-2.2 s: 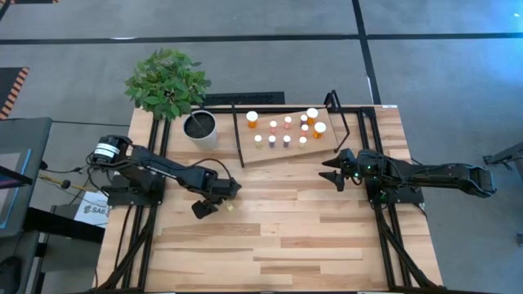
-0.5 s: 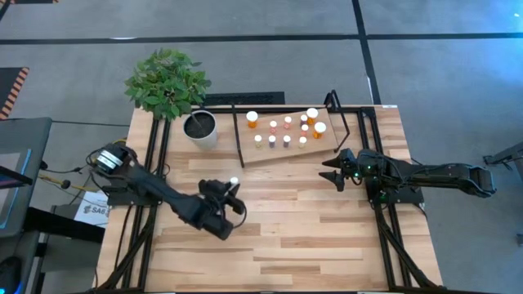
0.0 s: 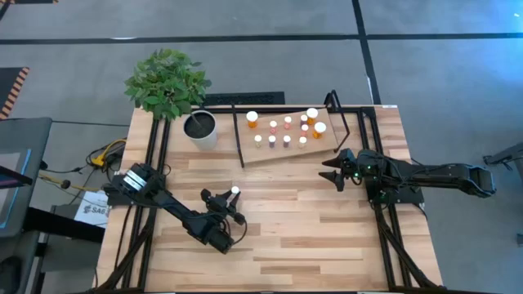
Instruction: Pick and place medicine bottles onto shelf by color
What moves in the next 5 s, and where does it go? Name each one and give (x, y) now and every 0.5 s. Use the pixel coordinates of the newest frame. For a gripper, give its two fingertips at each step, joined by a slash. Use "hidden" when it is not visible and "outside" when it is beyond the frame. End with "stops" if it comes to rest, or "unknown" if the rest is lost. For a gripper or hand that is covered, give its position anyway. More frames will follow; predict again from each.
robot's left gripper: (236, 189)/(240, 191) (237, 192)/(241, 195) (237, 194)/(241, 198) (235, 201)/(243, 207) (223, 214)/(232, 218) (219, 212)/(231, 212) (222, 206)/(240, 202) (225, 197)/(246, 195) (226, 198)/(247, 197) (229, 195)/(245, 195) (233, 198)/(242, 198)

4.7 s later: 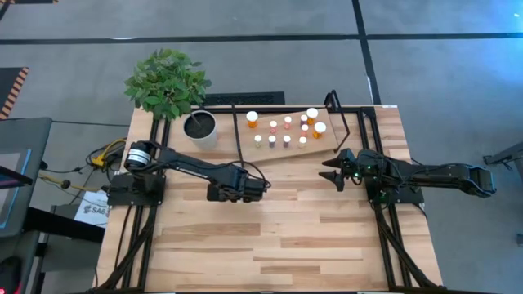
robot's left gripper: (230, 198)/(243, 198) (234, 197)/(240, 198) (234, 196)/(240, 197) (242, 182)/(247, 183) (245, 174)/(250, 176) (254, 175)/(258, 177) (261, 163)/(266, 165) (261, 156)/(265, 158) (264, 155)/(268, 158) (266, 148)/(269, 152) (265, 147)/(268, 152)

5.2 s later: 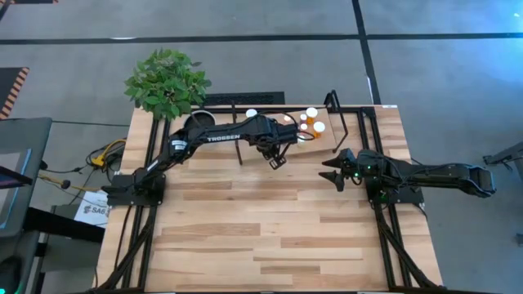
robot's left gripper: (265, 147)/(268, 151) (266, 146)/(268, 150) (266, 146)/(269, 150) (266, 147)/(269, 151) (265, 146)/(269, 153) (261, 141)/(269, 151) (261, 139)/(269, 150) (260, 134)/(270, 144) (235, 136)/(245, 147) (234, 159)/(237, 162) (225, 161)/(225, 163)

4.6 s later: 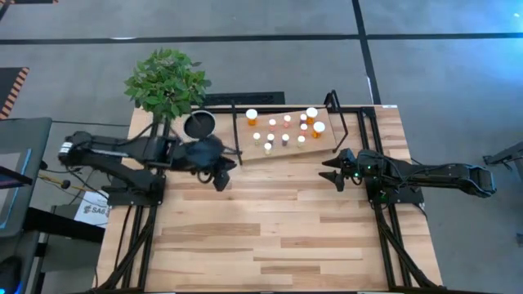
robot's left gripper: (235, 162)/(236, 164) (220, 160)/(220, 163) (204, 159)/(204, 162) (197, 164)/(198, 166) (199, 166)/(199, 169) (200, 163)/(200, 165) (198, 159)/(198, 161) (196, 157)/(196, 159) (196, 156)/(196, 159) (197, 157)/(198, 159) (202, 162)/(203, 164)

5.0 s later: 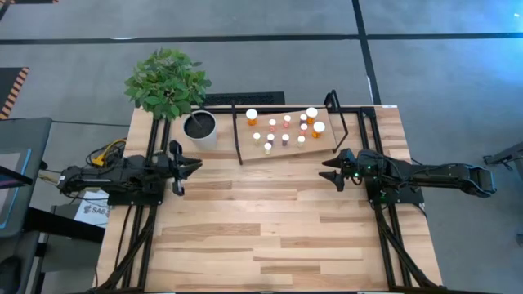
robot's right gripper: (318, 174)/(322, 164) (318, 174)/(322, 164) (318, 174)/(322, 164) (320, 168)/(323, 158) (330, 159)/(332, 143) (336, 141)/(343, 126) (335, 137)/(342, 124) (330, 144)/(337, 131) stops

